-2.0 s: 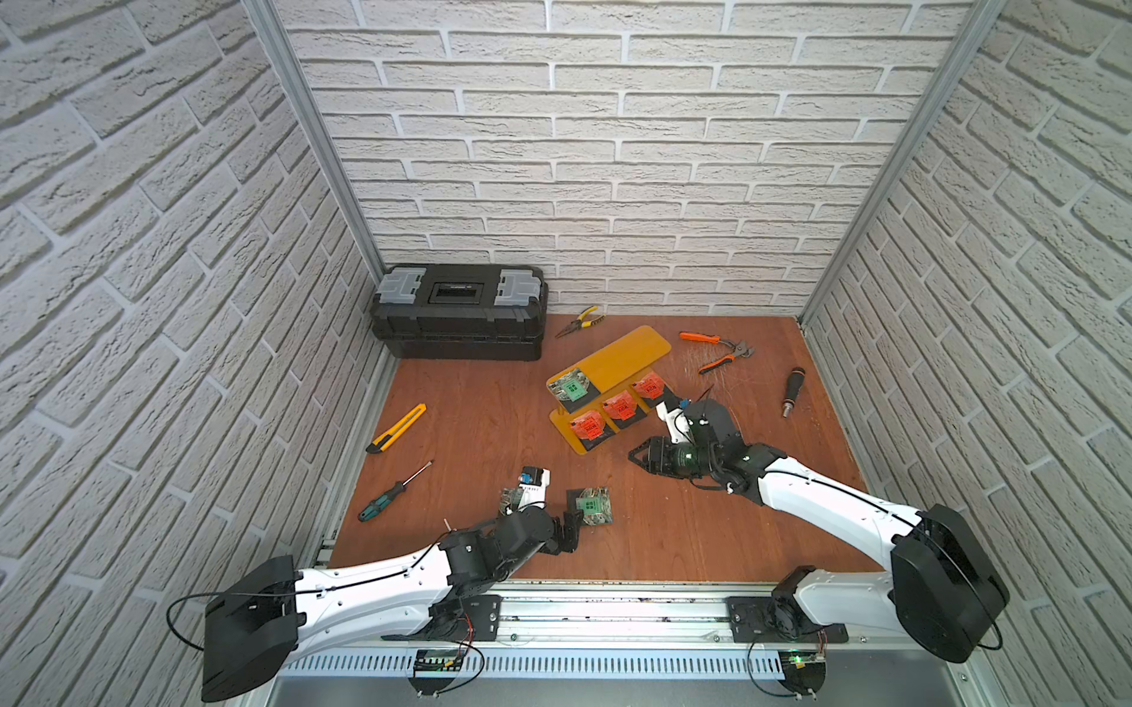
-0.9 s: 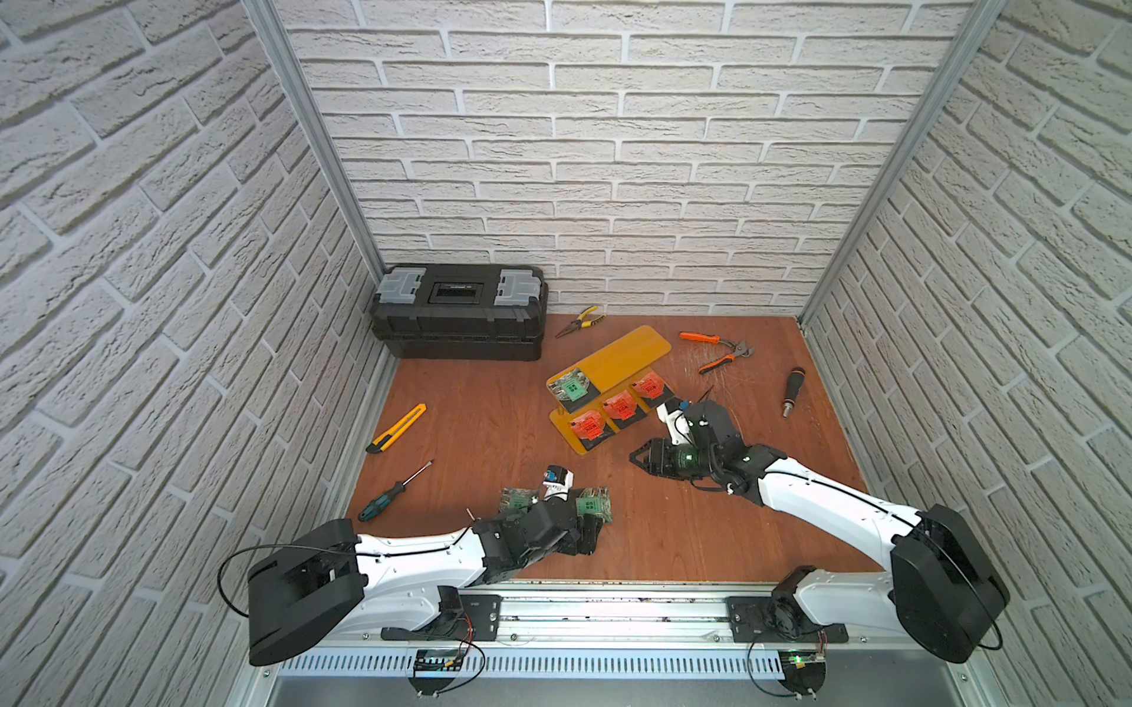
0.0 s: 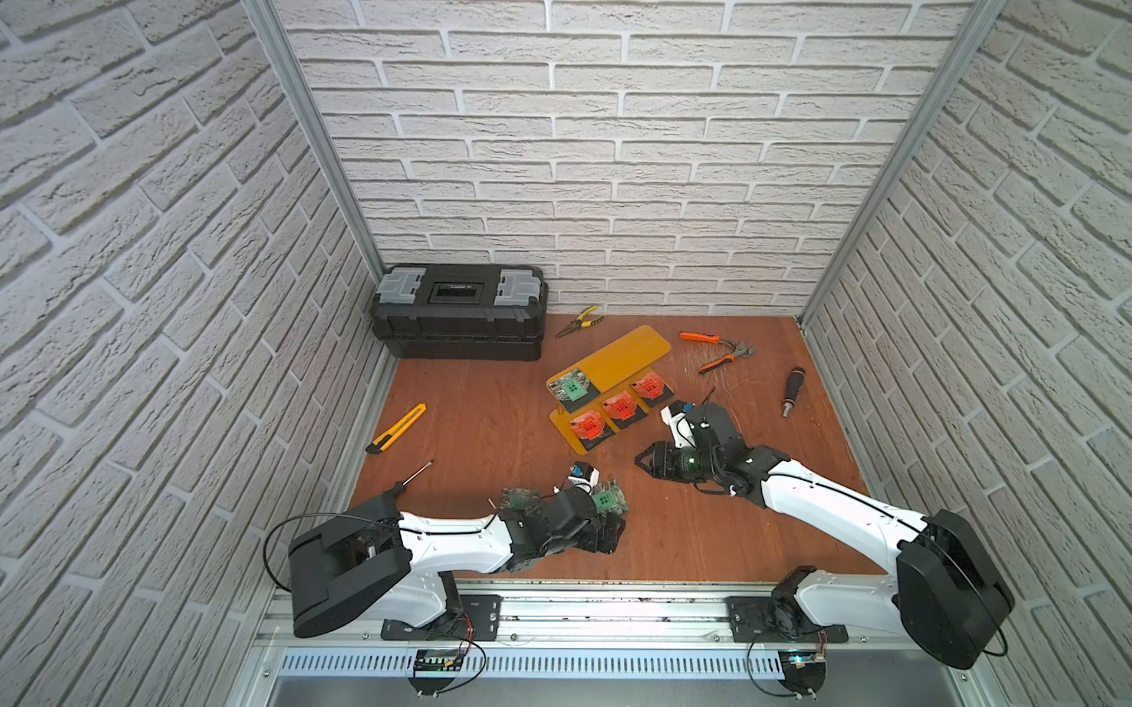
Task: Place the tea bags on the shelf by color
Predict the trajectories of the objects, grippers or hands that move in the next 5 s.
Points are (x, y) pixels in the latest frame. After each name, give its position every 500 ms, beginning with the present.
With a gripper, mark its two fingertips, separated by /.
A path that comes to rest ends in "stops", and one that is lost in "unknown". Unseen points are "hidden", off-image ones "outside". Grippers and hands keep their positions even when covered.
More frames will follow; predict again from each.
robot's left gripper: (585, 515)/(624, 526) (607, 515)/(645, 528) (612, 504)/(651, 517) (586, 500)/(626, 507) (574, 500)/(614, 506) (566, 499)/(607, 504) (564, 500)/(604, 504) (569, 503)/(608, 509) (576, 502)/(616, 509) (578, 492)/(617, 497) (580, 493)/(619, 499)
robot's right gripper: (637, 461)/(651, 463) (645, 475)/(658, 477) (641, 490)/(652, 493) (634, 494)/(644, 496) (628, 490)/(637, 492) (623, 486)/(631, 488) (613, 481)/(621, 483) (598, 477)/(606, 478) (605, 475)/(615, 477) (620, 491)/(631, 493) (626, 499)/(637, 503)

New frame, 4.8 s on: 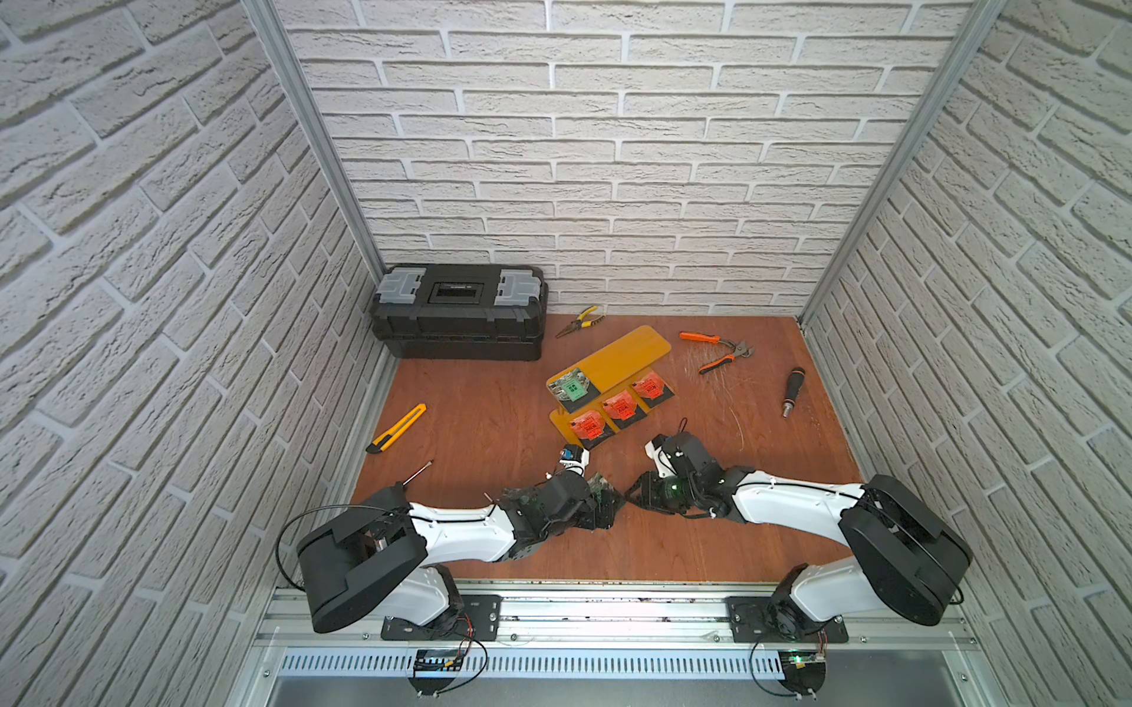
green tea bag: (601, 497) (601, 497) (601, 496) (601, 495) (603, 495) (608, 495) (623, 484) (626, 459) (627, 419) (622, 386) (615, 369)
robot's left gripper: (579, 493)/(618, 498) (580, 494)/(619, 499) (581, 494)/(619, 498) (581, 494)/(619, 498) (580, 495)/(618, 497) (574, 486)/(612, 488) (551, 485)/(590, 487) (536, 488)/(575, 489) (530, 490)/(570, 491) stops
robot's right gripper: (625, 497)/(636, 500) (623, 499)/(634, 503) (617, 501)/(626, 504) (615, 499)/(621, 501) (618, 499)/(618, 500) (622, 497)/(623, 497) (633, 483)/(634, 483) (637, 460)/(638, 460) (643, 421)/(644, 421) (635, 387)/(636, 387) (627, 369)/(628, 369)

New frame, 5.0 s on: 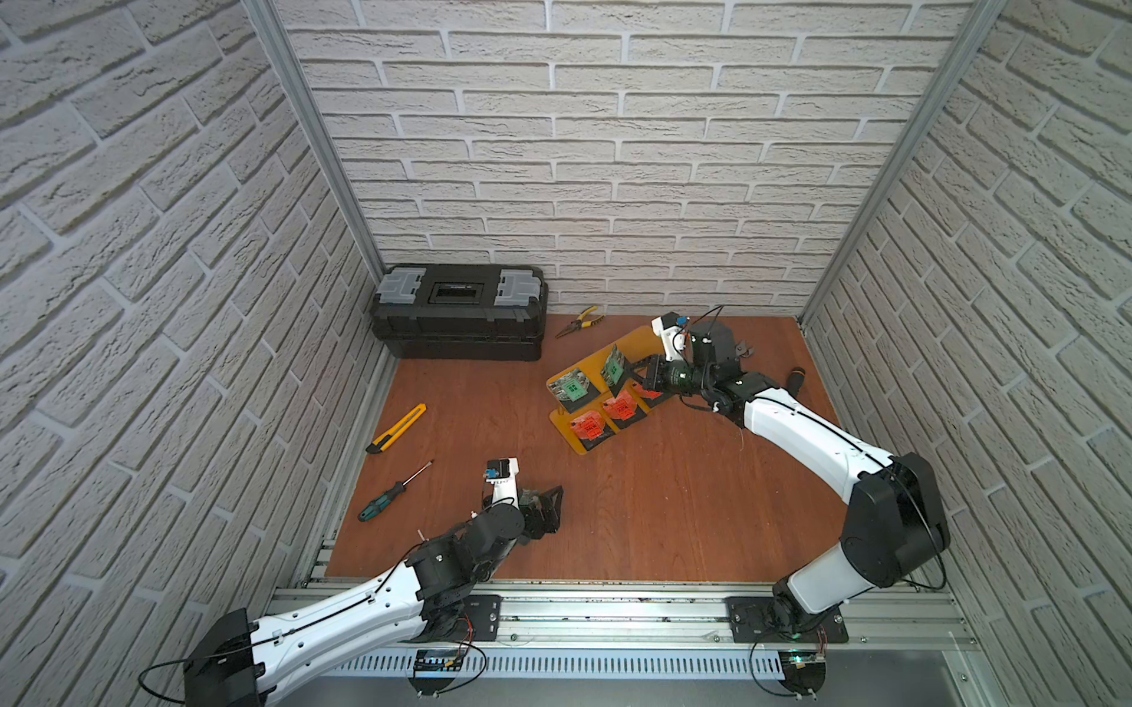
robot's left gripper: (521, 491)/(561, 490) (520, 492)/(559, 491) (519, 493)/(559, 492) (519, 493)/(559, 491) (519, 493)/(558, 491) (519, 493)/(558, 491) (519, 493)/(558, 491) (518, 493)/(558, 491) (517, 493)/(556, 491) (507, 501)/(549, 497) (500, 506)/(544, 501)
robot's right gripper: (627, 369)/(628, 369) (628, 371)/(629, 371) (629, 372)/(630, 372) (627, 367)/(627, 367) (626, 366)/(627, 367) (625, 366)/(629, 368) (624, 365)/(631, 368) (625, 364)/(632, 367) (630, 360)/(641, 365) (645, 383)/(663, 387) (653, 445)/(678, 448)

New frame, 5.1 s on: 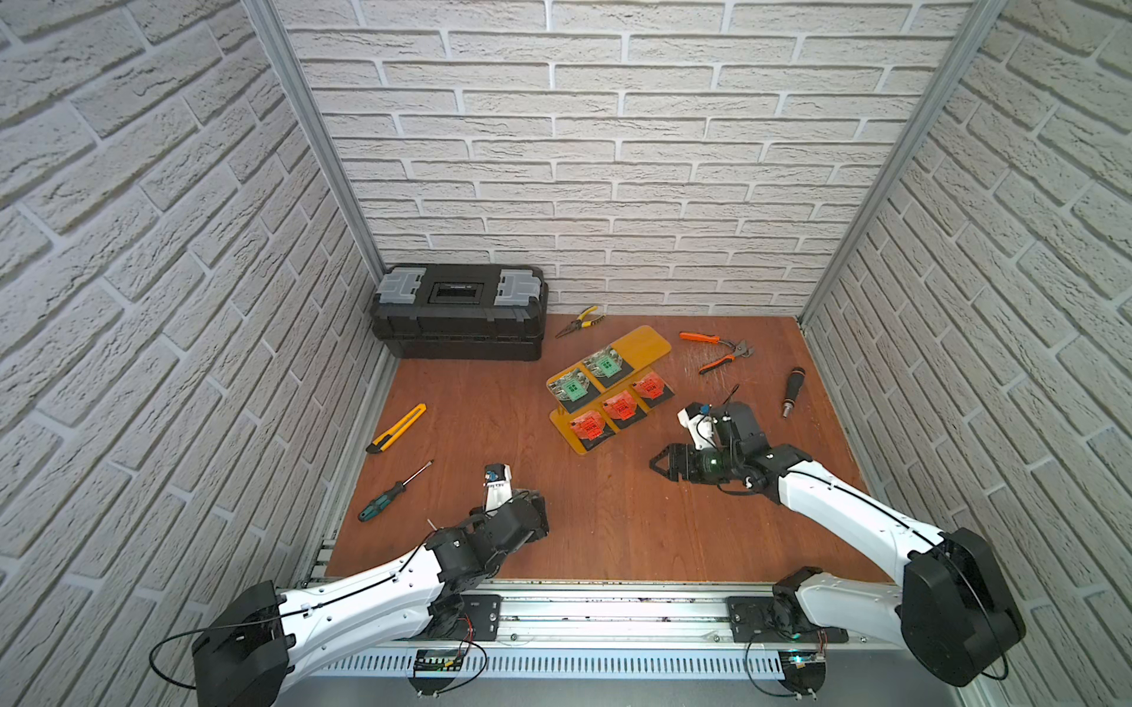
green tea bag: (520, 506) (520, 506) (530, 502) (551, 498) (569, 499) (573, 500) (573, 500) (575, 500) (583, 498) (595, 491) (599, 493)
robot's left gripper: (499, 507)/(543, 501) (501, 510)/(544, 503) (512, 510)/(554, 504) (536, 505)/(577, 502) (560, 504)/(600, 505) (559, 500)/(600, 500) (554, 504)/(595, 504) (556, 512)/(597, 513) (565, 511)/(606, 513) (582, 511)/(622, 516) (587, 505)/(627, 510)
robot's right gripper: (651, 464)/(675, 467) (630, 490)/(652, 490) (621, 496)/(642, 496) (617, 495)/(637, 497) (623, 501)/(642, 504) stops

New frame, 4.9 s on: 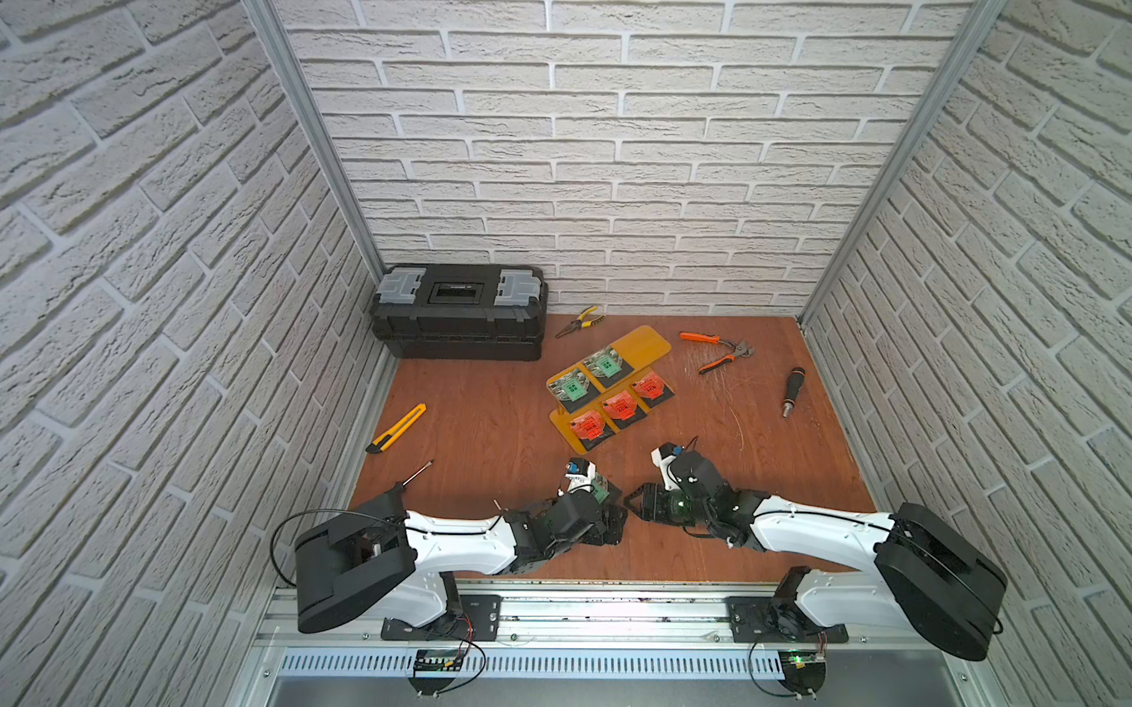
green tea bag: (600, 493) (598, 493) (596, 493) (598, 493) (598, 493) (598, 492) (598, 492) (598, 489) (598, 488) (598, 486) (619, 474)
robot's left gripper: (587, 509)/(627, 514) (575, 495)/(615, 498) (565, 490)/(604, 490) (570, 492)/(609, 493) (576, 489)/(614, 490) (577, 490)/(615, 491) (577, 490)/(615, 489) (578, 490)/(616, 488) (578, 489)/(616, 488) (571, 485)/(609, 484) (547, 479)/(587, 478)
robot's right gripper: (624, 503)/(641, 506) (622, 503)/(638, 506) (617, 504)/(633, 507) (615, 502)/(631, 506) (615, 501)/(630, 505) (616, 500)/(630, 503) (610, 493)/(622, 497) (607, 489)/(616, 493) (611, 490)/(612, 490) (612, 487)/(613, 487) (634, 473)/(635, 473)

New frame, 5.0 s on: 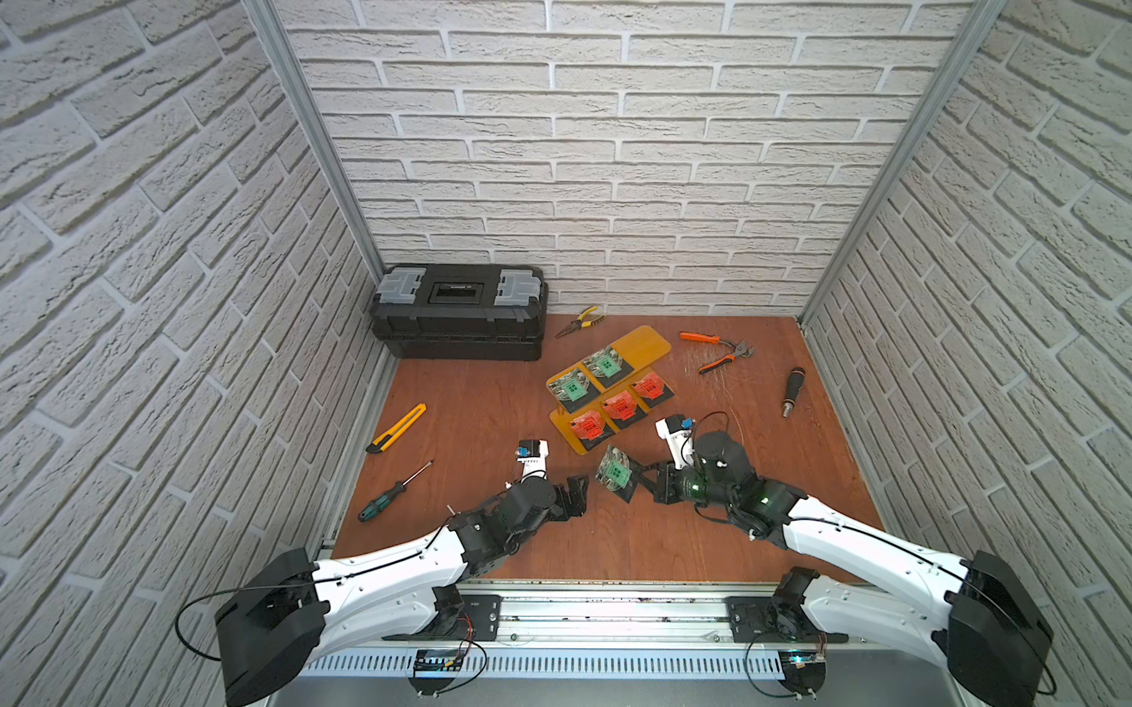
green tea bag: (619, 474) (640, 458) (652, 412) (656, 369) (651, 342) stops
robot's left gripper: (547, 479)/(586, 478) (531, 482)/(571, 481) (524, 486)/(564, 485) (522, 486)/(563, 486) stops
robot's right gripper: (634, 473)/(635, 473) (657, 460)/(658, 460) (670, 413)/(670, 413) (671, 371)/(672, 371) (666, 339)/(667, 340) (658, 341)/(659, 342) (656, 344)/(656, 344) (657, 346)/(657, 346) (658, 347)/(659, 347) stops

